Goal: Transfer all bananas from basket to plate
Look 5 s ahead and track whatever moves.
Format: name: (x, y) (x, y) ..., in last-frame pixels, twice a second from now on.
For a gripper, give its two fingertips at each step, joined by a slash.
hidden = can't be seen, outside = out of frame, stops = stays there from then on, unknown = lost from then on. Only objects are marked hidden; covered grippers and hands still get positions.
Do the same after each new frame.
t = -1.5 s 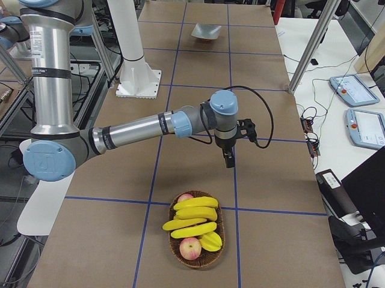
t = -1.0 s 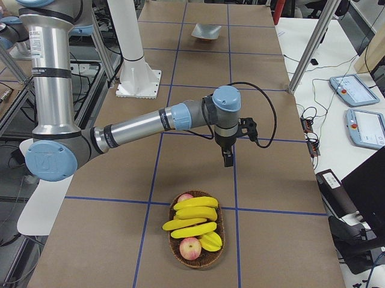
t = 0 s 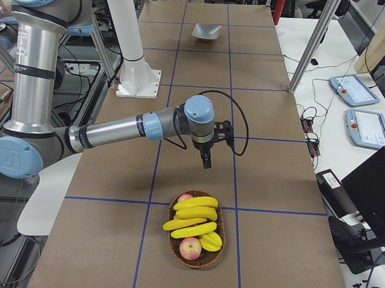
curved yellow banana: (196, 202) (196, 202) (196, 202) (196, 202) (196, 202) (196, 202) (196, 200) (216, 203) (232, 172) (240, 129) (237, 94)
robot's left gripper: outside/(212, 3) outside/(211, 4) outside/(211, 4) outside/(211, 3) outside/(210, 3) outside/(209, 3) outside/(209, 3) outside/(209, 3) (216, 1)/(214, 4) (220, 9)/(220, 12) (219, 23)/(221, 25)
robot's right gripper: (204, 145)/(207, 165) (189, 162)/(191, 182) (185, 185)/(187, 205) (184, 203)/(187, 224) (184, 205)/(187, 224) (185, 206)/(187, 215) (187, 205)/(189, 214) (198, 202)/(200, 212) (221, 160)/(221, 169) (231, 114)/(230, 122) (222, 77)/(220, 83)

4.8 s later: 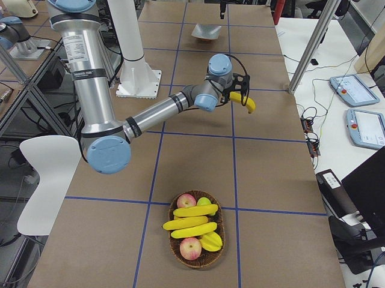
curved yellow banana: (242, 100) (228, 83) (214, 67) (204, 54) (204, 52) (204, 51) (204, 50) (204, 50) (205, 43) (205, 37) (206, 33)
robot's left gripper: (221, 18)/(221, 20) (221, 29)/(223, 30) (221, 38)/(225, 37) (217, 42)/(221, 41) (209, 50)/(213, 49) (205, 52)/(209, 51) (205, 53)/(207, 53) (205, 54)/(207, 53) (210, 47)/(212, 47) (210, 39)/(210, 39) (208, 33)/(207, 34)
robot's right gripper: (228, 88)/(226, 95) (210, 65)/(208, 71) (196, 54)/(195, 60) (191, 47)/(191, 54) (191, 45)/(190, 52) (191, 44)/(190, 50) (191, 44)/(191, 50) (193, 43)/(192, 56) (194, 51)/(193, 66) (198, 61)/(197, 76) (201, 66)/(199, 81)

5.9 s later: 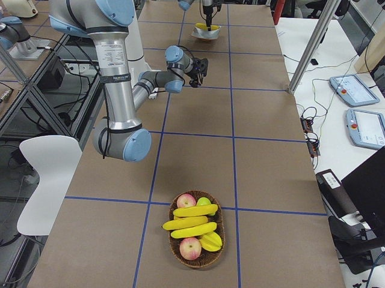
thick yellow banana: (196, 211) (196, 211) (196, 211) (196, 211) (196, 211) (196, 211) (196, 211) (196, 211) (196, 210) (199, 208) (203, 194)
robot's right gripper: (202, 70)/(200, 84) (202, 71)/(200, 85) (205, 77)/(203, 92) (213, 95)/(211, 110) (216, 135)/(216, 153) (208, 177)/(210, 197) (205, 189)/(208, 210) (203, 197)/(207, 218) (204, 200)/(207, 217) (208, 202)/(210, 211) (216, 195)/(217, 205)

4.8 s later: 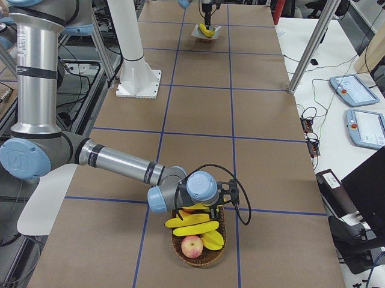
thick yellow banana: (200, 206) (209, 174) (217, 142) (226, 111) (224, 98) (220, 87) (215, 77) (213, 71) (212, 69) stops
robot's left gripper: (209, 26)/(207, 29) (209, 26)/(208, 30) (213, 31)/(210, 33) (216, 39)/(214, 39) (212, 50)/(209, 49) (204, 60)/(200, 59) (202, 65)/(198, 63) (203, 66)/(199, 65) (201, 67)/(198, 66) stops
robot's right gripper: (213, 197)/(215, 207) (221, 186)/(222, 195) (227, 147)/(228, 155) (230, 108)/(230, 115) (226, 87)/(224, 94) (219, 77)/(218, 83) (217, 71)/(215, 78) (216, 67)/(215, 74) (214, 65)/(214, 71) (214, 64)/(213, 70) (212, 59)/(211, 73)

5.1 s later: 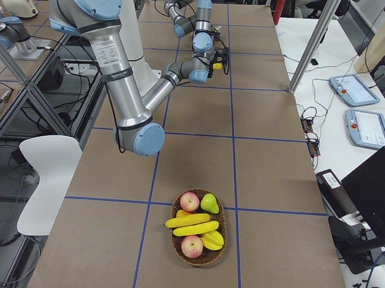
thick yellow banana: (211, 66) (215, 55) (218, 40) (221, 23) (221, 17) (220, 18) (219, 21) (218, 23) (217, 24) (216, 24) (215, 27)
robot's left gripper: (200, 67)/(198, 66) (207, 54)/(205, 54) (211, 36)/(208, 37) (214, 23)/(211, 24) (214, 17)/(211, 19) (215, 17)/(212, 19) (214, 20)/(210, 22) (212, 21)/(209, 23) stops
robot's right gripper: (212, 59)/(211, 75) (216, 72)/(214, 88) (217, 86)/(214, 102) (218, 89)/(215, 105) stops

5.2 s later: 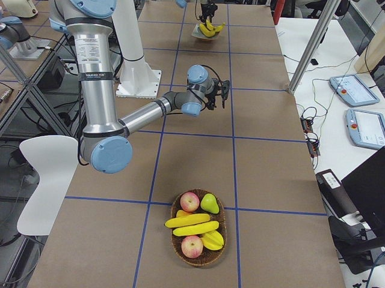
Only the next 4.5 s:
robot's right gripper: (218, 91)/(215, 106) (218, 91)/(214, 107) (219, 95)/(215, 111) (222, 114)/(220, 131) (220, 154)/(220, 173) (200, 190)/(202, 212) (185, 203)/(185, 226) (181, 205)/(180, 227) stops

